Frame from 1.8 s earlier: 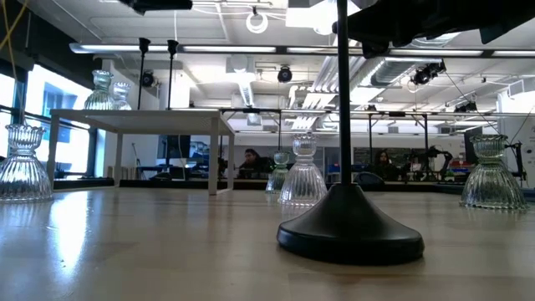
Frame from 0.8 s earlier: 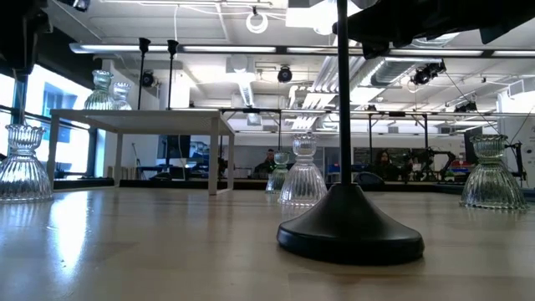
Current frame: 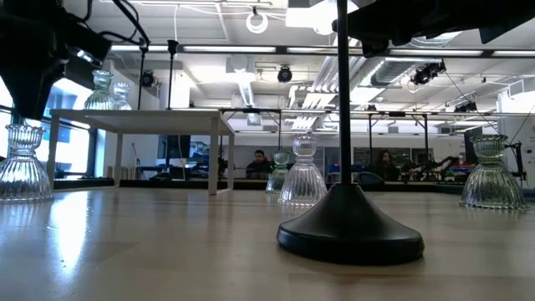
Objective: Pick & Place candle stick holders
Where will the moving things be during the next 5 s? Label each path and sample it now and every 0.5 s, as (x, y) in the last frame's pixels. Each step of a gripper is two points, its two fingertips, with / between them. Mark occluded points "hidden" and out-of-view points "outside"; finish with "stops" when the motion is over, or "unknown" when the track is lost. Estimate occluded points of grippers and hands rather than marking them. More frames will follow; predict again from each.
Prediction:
clear ribbed glass candle holder: (23, 164) (23, 164) (57, 122) (132, 67) (178, 60) (174, 81) (158, 95) (159, 98) stops
robot's left gripper: (38, 119)/(29, 118) (29, 142)/(16, 142) (35, 135)/(25, 132) (132, 27)/(134, 17) (183, 49)/(189, 46) (169, 71)/(175, 70) (158, 86)/(162, 87) (158, 88)/(163, 90) stops

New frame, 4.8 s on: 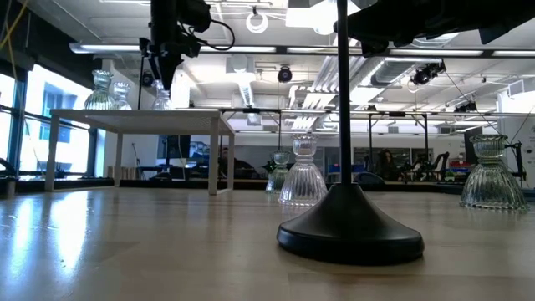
green ribbed glass candle holder: (492, 172) (492, 172) (492, 172) (492, 172) (492, 172) (492, 172) (492, 172) (492, 172) (492, 172) (491, 172) (439, 140)
robot's left gripper: (161, 89)/(166, 90) (162, 90)/(167, 90) (162, 89)/(167, 90) (158, 88)/(163, 90) (168, 75)/(173, 77) (202, 5)/(202, 4) (208, 4)/(208, 4) outside (187, 0)/outside (188, 1)/(187, 1) (185, 34)/(184, 34)
robot's right gripper: (334, 26)/(334, 26) (334, 26)/(334, 26) (334, 27)/(334, 27) (334, 27)/(334, 27) (334, 27)/(334, 27) (336, 35)/(336, 35) (374, 46)/(374, 46) (515, 95)/(514, 101) (500, 147)/(508, 145) (478, 159)/(485, 158) (472, 141)/(474, 143)

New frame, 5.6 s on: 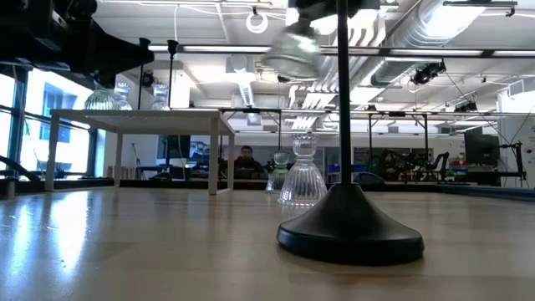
green ribbed glass candle holder: (294, 47) (224, 118) (196, 157) (207, 167) (208, 168) (208, 168) (208, 168) (208, 168) (208, 168) (198, 156) (157, 78)
robot's left gripper: (154, 54)/(154, 54) (156, 71)/(156, 71) (156, 72)/(156, 72) (155, 81)/(155, 81) (162, 82)/(162, 82) (175, 69)/(174, 58) (207, 112)/(213, 96) (212, 140)/(217, 133) (214, 153)/(216, 151) (210, 151)/(210, 149) (168, 69)/(168, 60)
robot's right gripper: (302, 11)/(302, 25) (190, 107)/(194, 112) (186, 126)/(190, 129) (195, 91)/(199, 96) (277, 50)/(277, 51) (328, 26)/(328, 26) stops

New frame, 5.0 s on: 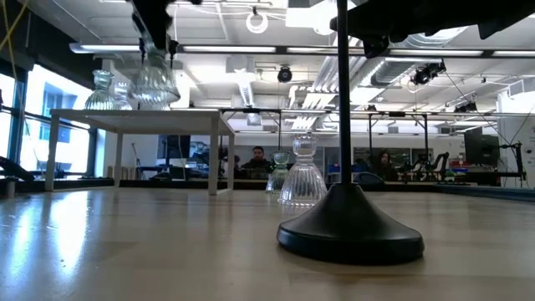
green ribbed glass candle holder: (154, 73) (148, 78) (143, 83) (141, 88) (141, 92) stops
robot's left gripper: (165, 63)/(165, 54) (156, 56)/(161, 53) (146, 69)/(153, 69) (148, 81)/(153, 82) (145, 84)/(152, 83) (142, 83)/(150, 84) (143, 81)/(152, 81) (162, 34)/(165, 30) (180, 20)/(180, 20) (151, 58)/(151, 57) (148, 77)/(148, 77)
robot's right gripper: (330, 24)/(330, 24) (330, 24)/(330, 24) (330, 24)/(330, 24) (330, 24)/(330, 24) (330, 23)/(330, 23) (330, 23)/(330, 23) (330, 23)/(330, 23) (330, 23)/(330, 23) (330, 23)/(330, 23) (363, 47)/(363, 47) (444, 10)/(403, 48)

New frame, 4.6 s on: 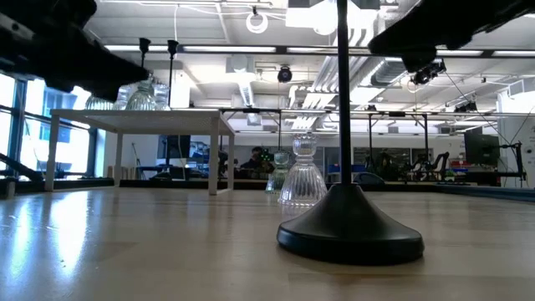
tall black candlestick holder: (349, 132) (349, 132) (341, 128) (323, 117) (262, 72) (219, 59) (212, 78) (210, 84) stops
robot's left gripper: (149, 71)/(149, 71) (148, 77)/(148, 77) (148, 80)/(147, 80) (146, 85)/(146, 85) (145, 95)/(145, 95) (147, 95)/(147, 95) stops
robot's right gripper: (373, 46)/(372, 48) (440, 16)/(393, 57) outside/(304, 26) outside outside (212, 35)/(212, 35) (207, 62)/(207, 63) (207, 68)/(208, 69) (207, 72)/(214, 76) (219, 59)/(228, 64) (253, 66)/(253, 66)

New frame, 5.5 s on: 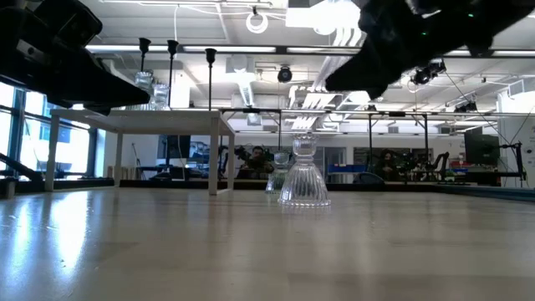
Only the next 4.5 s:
clear ribbed glass candle holder: (304, 171) (304, 171) (304, 171) (304, 171) (281, 98) (238, 89) (213, 98) (214, 101) stops
robot's right gripper: (323, 82)/(323, 86) (323, 107)/(323, 119) (299, 133)/(304, 143) (293, 142)/(297, 148) (286, 79)/(289, 89) (224, 56)/(230, 63) (202, 78)/(210, 83) (208, 81)/(215, 86) (204, 83)/(212, 88) (202, 80)/(213, 86)

